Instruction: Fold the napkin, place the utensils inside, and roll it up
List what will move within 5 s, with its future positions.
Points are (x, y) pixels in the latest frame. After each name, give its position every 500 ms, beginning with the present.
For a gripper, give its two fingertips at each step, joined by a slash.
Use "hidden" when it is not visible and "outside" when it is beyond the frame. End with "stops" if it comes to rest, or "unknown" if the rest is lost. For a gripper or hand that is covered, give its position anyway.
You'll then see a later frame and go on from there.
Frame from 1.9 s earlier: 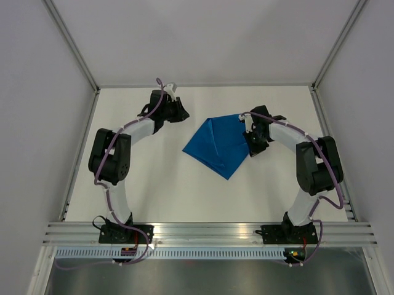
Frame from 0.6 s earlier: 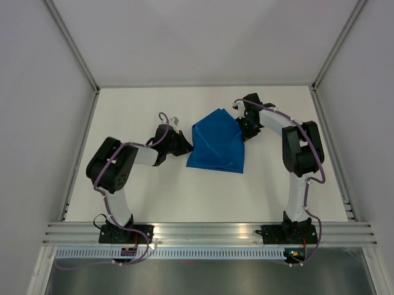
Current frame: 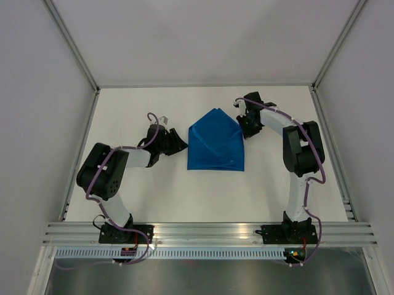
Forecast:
robot's left gripper: (182, 147)/(187, 145) (173, 127)/(179, 126) (163, 123)/(171, 122) (163, 128)/(171, 126) (164, 128)/(172, 128) (164, 129)/(172, 129) (167, 134)/(175, 134) (168, 141)/(176, 142) (172, 148)/(173, 148) (181, 160)/(181, 160) (203, 160)/(208, 167)
robot's right gripper: (246, 137)/(249, 136) (246, 124)/(251, 119) (224, 161)/(225, 153) (216, 168)/(216, 159) (217, 171)/(217, 162) (217, 171)/(217, 161) (216, 167)/(216, 161) (216, 165)/(215, 163) (216, 165)/(216, 163) (217, 165)/(217, 163) (218, 167)/(218, 166)

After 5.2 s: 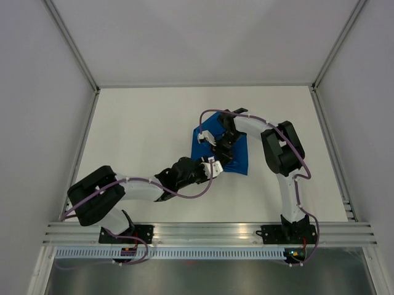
blue napkin: (220, 145) (224, 149) (227, 152) (229, 152) (228, 151) (226, 152) (224, 153) (222, 153) (220, 154) (218, 154) (215, 156)
robot's left gripper: (211, 161)/(214, 169) (219, 167)/(221, 176) (219, 168)/(221, 177) (223, 175)/(223, 176) (224, 176)/(224, 176) (223, 176)/(223, 176) (222, 177)/(222, 177) (221, 177)/(221, 177) (221, 177)/(221, 177) (220, 178)/(220, 178) (218, 180)/(218, 180)
robot's right gripper: (219, 169)/(219, 168) (221, 174)/(221, 173) (224, 177)/(224, 176) (226, 176)/(226, 176) (227, 176)/(227, 176) (227, 169)/(228, 165) (235, 152)/(238, 146) (246, 161)/(249, 153) (235, 181)/(236, 170) (228, 181)/(228, 171) (225, 179)/(223, 169)

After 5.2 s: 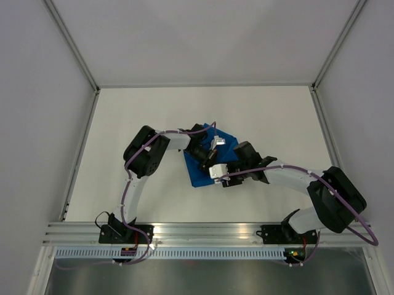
blue napkin: (214, 157) (213, 158) (212, 159) (212, 159) (213, 161) (215, 164) (219, 168) (229, 176) (231, 176) stops
robot's left gripper: (218, 180)/(218, 180) (217, 181)/(217, 181) (216, 182)/(216, 182) (216, 182)/(216, 182) (214, 179)/(215, 179) (201, 162)/(202, 162) (192, 151)/(195, 152) (205, 173)/(208, 176) (228, 195)/(230, 201) (233, 198)/(234, 204) (236, 201)/(236, 201)
robot's right gripper: (225, 181)/(223, 171) (223, 184)/(220, 175) (221, 181)/(218, 173) (221, 181)/(219, 177) (220, 181)/(220, 179) (221, 181)/(220, 180) (225, 191)/(225, 190) (232, 199)/(232, 198) (233, 201)/(233, 201) (234, 201)/(234, 201) (237, 201)/(237, 201)

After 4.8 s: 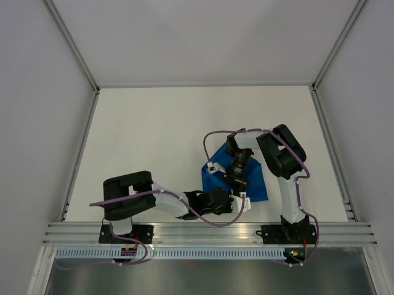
blue napkin: (233, 176) (234, 176) (230, 176) (225, 177) (224, 176) (223, 176) (223, 176) (223, 176) (223, 174) (225, 172) (226, 172)
robot's left gripper: (235, 201)/(235, 201) (236, 201)/(236, 201) (234, 202)/(234, 202) (226, 199)/(226, 199) (225, 198)/(225, 198) (225, 198)/(225, 198) (225, 198)/(225, 198) (223, 191)/(224, 192) (206, 169)/(208, 170) (202, 170)/(205, 173) (223, 190)/(225, 195)
robot's right gripper: (236, 201)/(236, 201) (237, 199)/(237, 195) (233, 167)/(235, 159) (246, 164)/(249, 153) (241, 197)/(239, 183) (232, 205)/(229, 192) (228, 201)/(226, 193) (227, 198)/(227, 196) (228, 195)/(228, 193) stops

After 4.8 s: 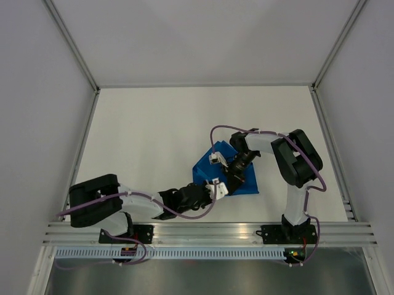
blue napkin: (225, 171) (226, 172) (226, 172) (227, 172) (225, 174) (223, 174) (222, 175) stops
robot's left gripper: (217, 188)/(219, 192) (226, 189)/(228, 196) (228, 194)/(228, 194) (230, 192)/(230, 192) (228, 192)/(228, 192) (228, 192)/(228, 192) (227, 193)/(227, 193) (227, 194)/(227, 194) (226, 195)/(226, 195) (222, 189)/(223, 190) (205, 155)/(207, 157)
robot's right gripper: (228, 193)/(228, 192) (229, 194)/(229, 193) (229, 194)/(229, 193) (232, 195)/(231, 189) (235, 172)/(236, 163) (243, 182)/(245, 171) (236, 196)/(235, 185) (230, 200)/(229, 190) (228, 198)/(227, 191) (226, 195)/(225, 191) (225, 193)/(224, 190)

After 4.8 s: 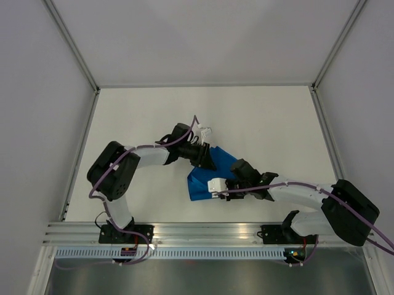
blue napkin: (219, 177) (220, 171) (223, 171) (226, 175) (228, 178) (228, 178) (229, 178) (226, 174) (226, 171) (224, 174) (222, 176)
robot's left gripper: (214, 168)/(216, 169) (190, 150)/(193, 152) (201, 168)/(205, 172) (221, 185)/(223, 192) (228, 186)/(230, 196) (228, 191)/(230, 201) (230, 195)/(230, 195) (229, 188)/(229, 189) (230, 186)/(230, 186) (229, 188)/(229, 189) (227, 191)/(227, 191)
robot's right gripper: (225, 195)/(225, 191) (225, 188)/(225, 185) (226, 187)/(225, 185) (229, 193)/(229, 191) (232, 196)/(231, 194) (232, 196)/(231, 194) (232, 195)/(232, 194) (235, 172)/(237, 164) (247, 168)/(249, 158) (237, 193)/(237, 182) (231, 195)/(230, 185)

